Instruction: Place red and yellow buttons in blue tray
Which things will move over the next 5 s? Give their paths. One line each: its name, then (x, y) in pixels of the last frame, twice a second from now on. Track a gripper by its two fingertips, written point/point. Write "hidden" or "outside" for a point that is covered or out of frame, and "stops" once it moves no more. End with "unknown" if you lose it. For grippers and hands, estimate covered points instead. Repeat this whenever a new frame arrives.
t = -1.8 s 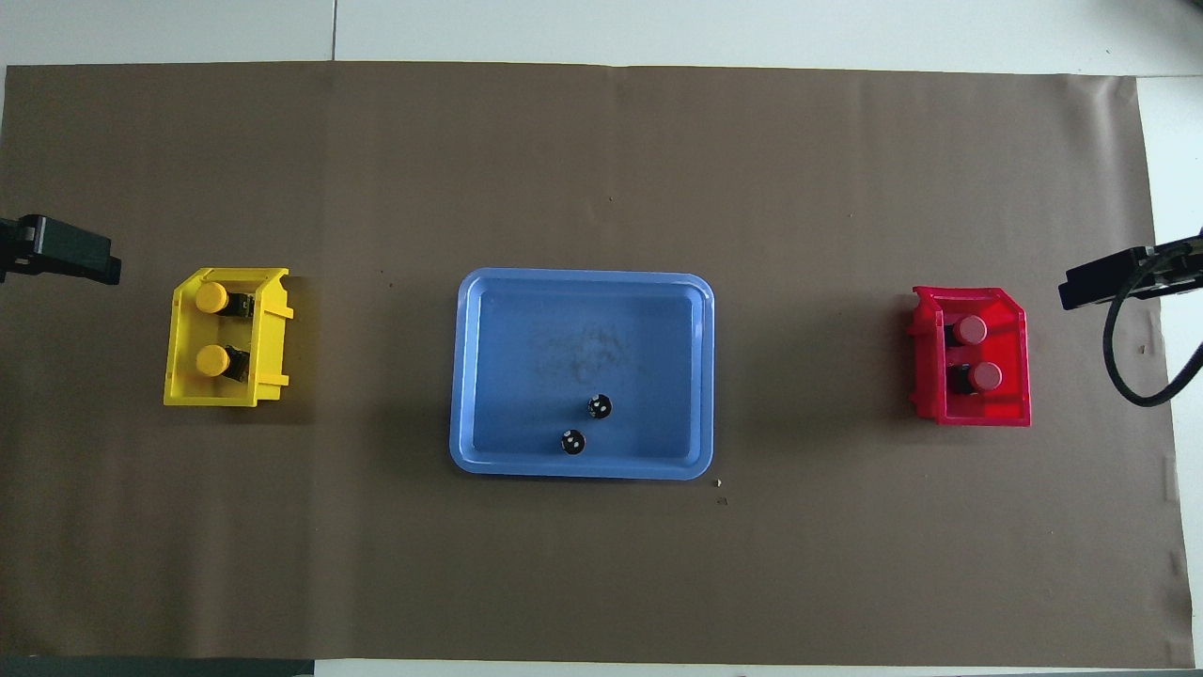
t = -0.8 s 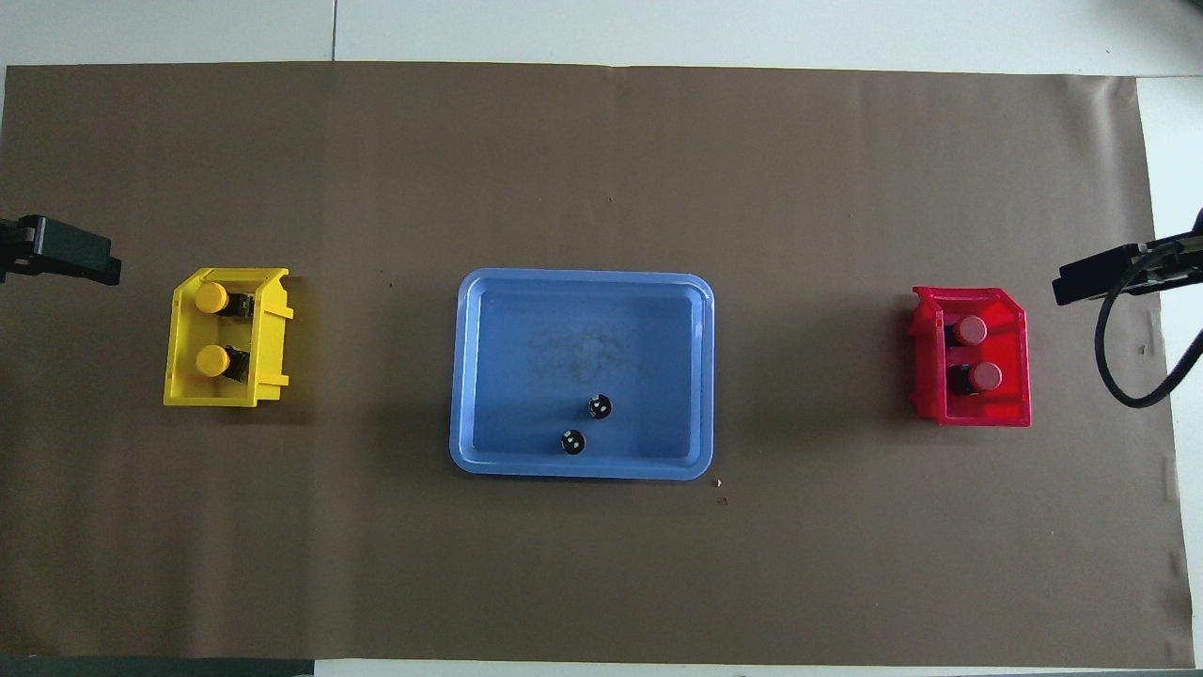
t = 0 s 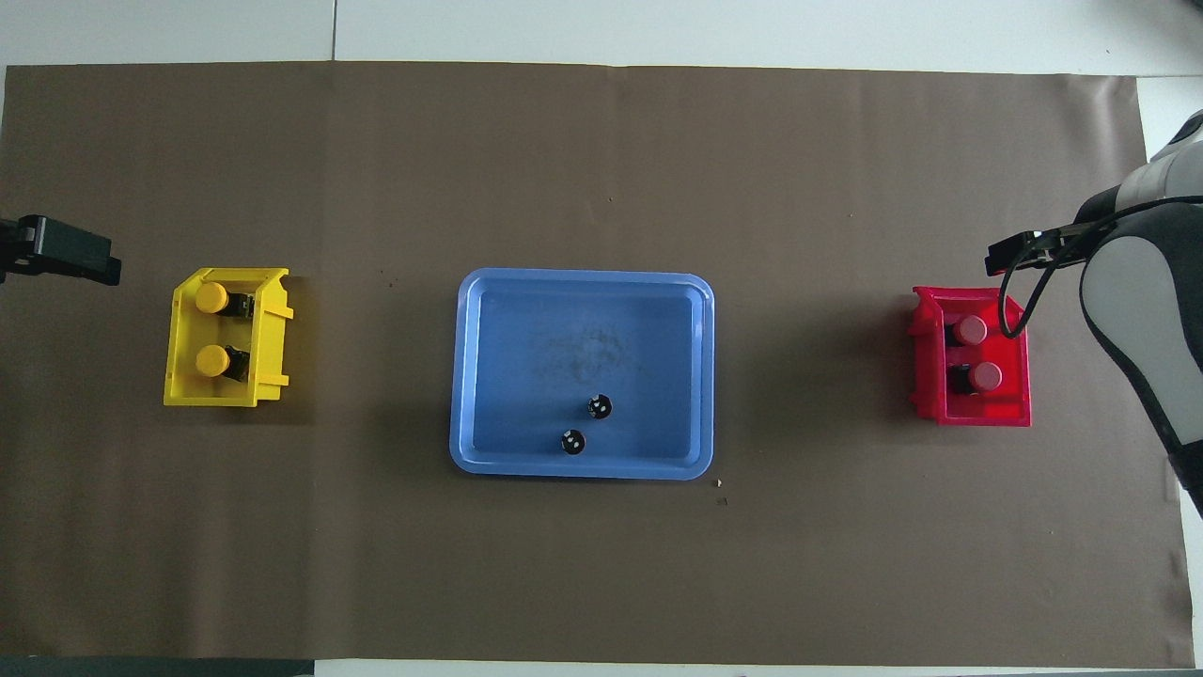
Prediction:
red push button: (966, 331) (966, 331) (966, 331) (966, 331) (966, 331) (966, 331) (973, 314) hidden hidden hidden (603, 338)
robot's left gripper: (106, 270)/outside (106, 271)/outside (107, 272)/outside (107, 272)/outside (93, 276)/outside (92, 277)/outside (147, 257)/(73, 261) (219, 259)/(168, 266) (223, 268)/(173, 276) (227, 273)/(177, 280) (233, 281)/(183, 289)
robot's right gripper: (1057, 256)/(992, 263) (1011, 289)/(954, 296) (1012, 311)/(959, 318) (1009, 315)/(958, 322) (1002, 322)/(953, 329) (993, 325)/(963, 331) (1054, 300)/(1021, 311) (756, 288)/(720, 290) (622, 332)/(591, 330) (630, 336)/(590, 333) (763, 288)/(682, 285)

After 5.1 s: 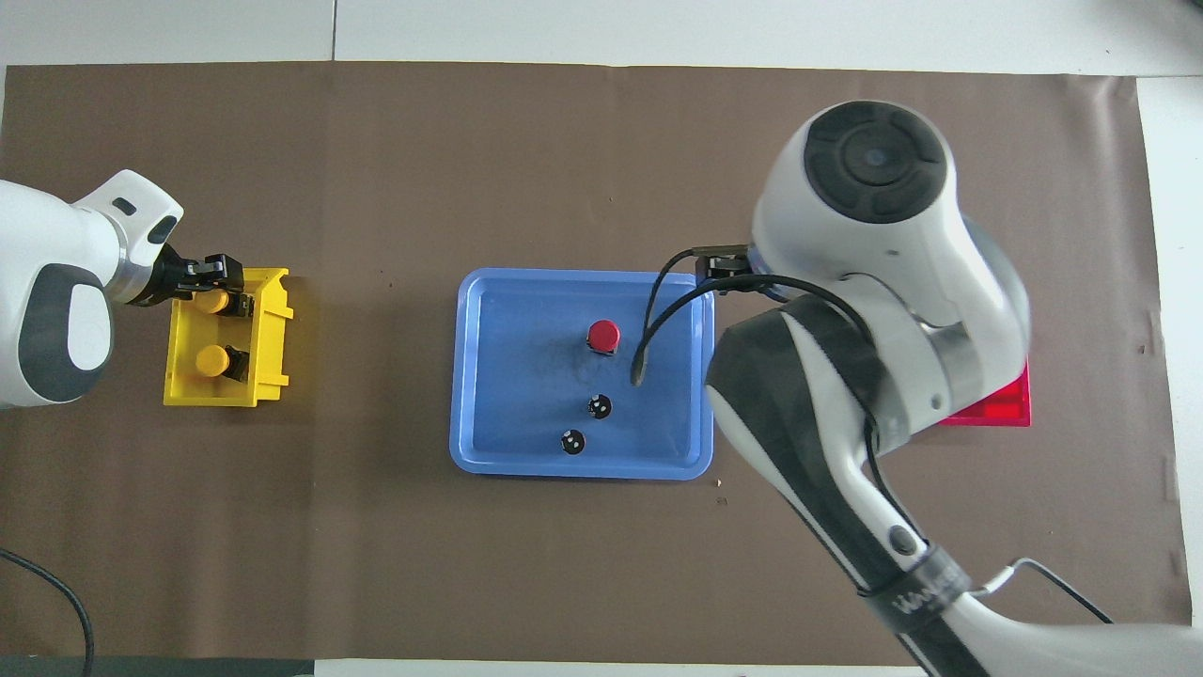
red push button: hidden (977, 378) (977, 378) (977, 378) (977, 378) (981, 335) hidden hidden hidden (671, 320) (671, 320)
yellow push button: (222, 299) (201, 282) (381, 268) (548, 336) stops
yellow push button: (222, 361) (222, 361) hidden (222, 361) (222, 361) (222, 361) (222, 361) (222, 361) (222, 361) (222, 361) (198, 298)
robot's left gripper: (233, 282)/(185, 290) (211, 271)/(181, 277) (374, 239)/(343, 253) (555, 314)/(527, 327) (558, 314)/(522, 331) (421, 273)/(337, 288) (123, 287)/(26, 283) (212, 324)/(154, 322) (227, 354)/(173, 354) (235, 361)/(188, 361) (194, 295)/(159, 296)
robot's right gripper: (851, 288)/(764, 289) (1051, 365)/(980, 377) (1025, 362)/(975, 373) (1010, 362)/(962, 374) (993, 374)/(963, 382) (1024, 330)/(991, 340) (722, 316)/(689, 317) (687, 319)/(657, 319) (709, 321)/(650, 319) (926, 275)/(833, 266) (1198, 296)/(1086, 294)

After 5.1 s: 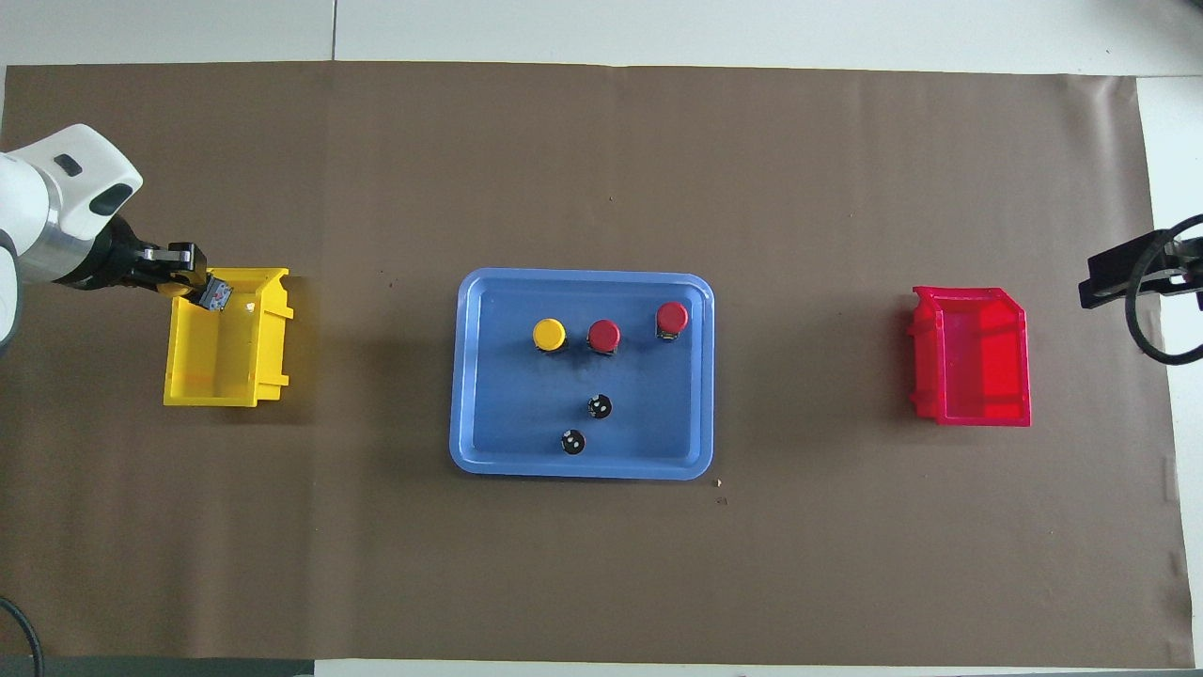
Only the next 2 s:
yellow push button: (195, 290) (395, 301) (487, 338) stops
robot's left gripper: (197, 282)/(162, 283) (455, 304)/(423, 312) (491, 330)/(462, 339) (485, 306)/(410, 325) (286, 251)/(193, 257)
robot's right gripper: outside/(1092, 295) (1171, 309)/(1059, 317) (1172, 311)/(1060, 318) (1172, 309)/(1060, 317) (1172, 295)/(1060, 303)

